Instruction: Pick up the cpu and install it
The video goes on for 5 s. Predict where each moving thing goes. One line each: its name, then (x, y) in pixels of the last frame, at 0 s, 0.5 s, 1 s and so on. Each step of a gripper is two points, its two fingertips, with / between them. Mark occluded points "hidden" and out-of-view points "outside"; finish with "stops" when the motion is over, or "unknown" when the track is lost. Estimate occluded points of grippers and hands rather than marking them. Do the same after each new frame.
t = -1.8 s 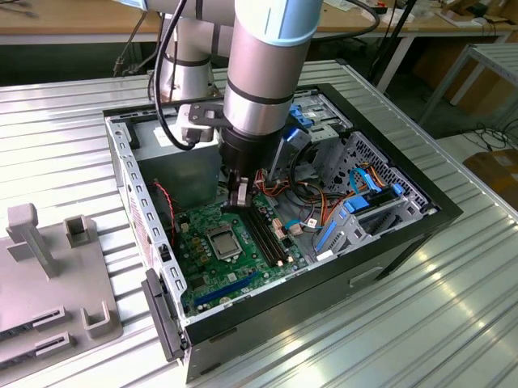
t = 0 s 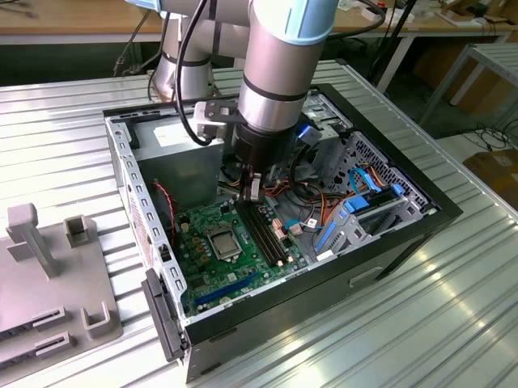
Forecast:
gripper: (245, 206)/(245, 206) (244, 204)/(244, 204) (243, 200)/(243, 200) (242, 198)/(242, 198) (246, 196)/(246, 196) (245, 195)/(245, 195) (242, 193)/(242, 193) (239, 192)/(239, 192) stops

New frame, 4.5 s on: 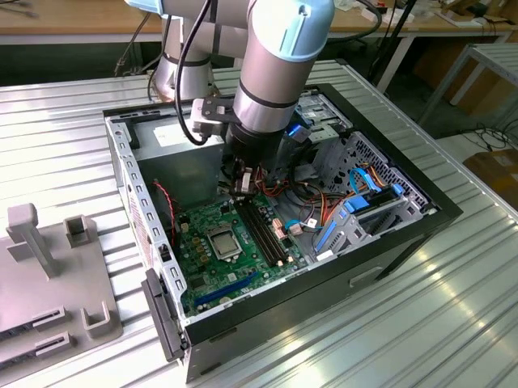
gripper: (236, 194)/(236, 194) (236, 195)/(236, 195) (236, 195)/(236, 196) (237, 197)/(237, 197) (238, 199)/(238, 199) (238, 200)/(238, 200) (239, 201)/(239, 201) (238, 202)/(238, 202) stops

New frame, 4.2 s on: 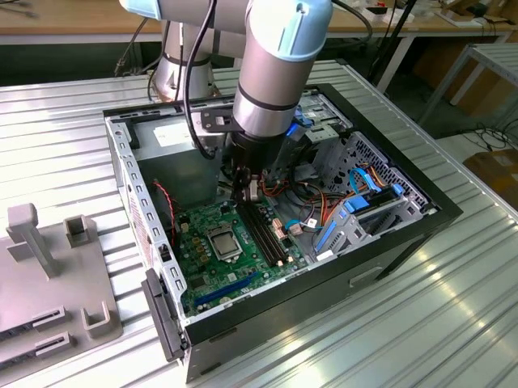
gripper: (237, 203)/(237, 203) (238, 204)/(238, 204) (239, 206)/(239, 207) (239, 205)/(239, 206) (238, 207)/(238, 207) (239, 208)/(239, 208) (240, 209)/(240, 210) (240, 211)/(241, 211) (240, 211)/(240, 211) stops

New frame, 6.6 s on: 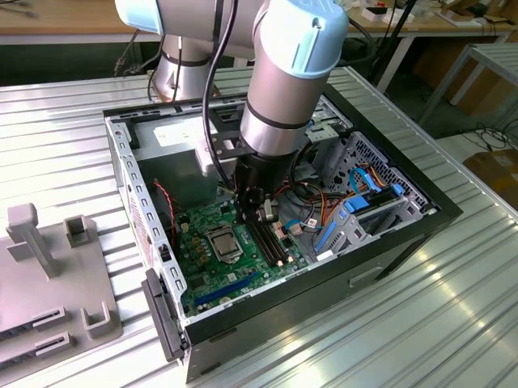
thin metal socket lever: (234, 221) (234, 223) (235, 224) (235, 226) (236, 227) (236, 229) (236, 230) stops
gripper: (243, 220)/(243, 220) (244, 223)/(244, 224) (246, 227)/(246, 227) (246, 229)/(246, 229) (246, 230)/(247, 231) (247, 232)/(247, 232) (247, 234)/(247, 234) (247, 235)/(247, 235) stops

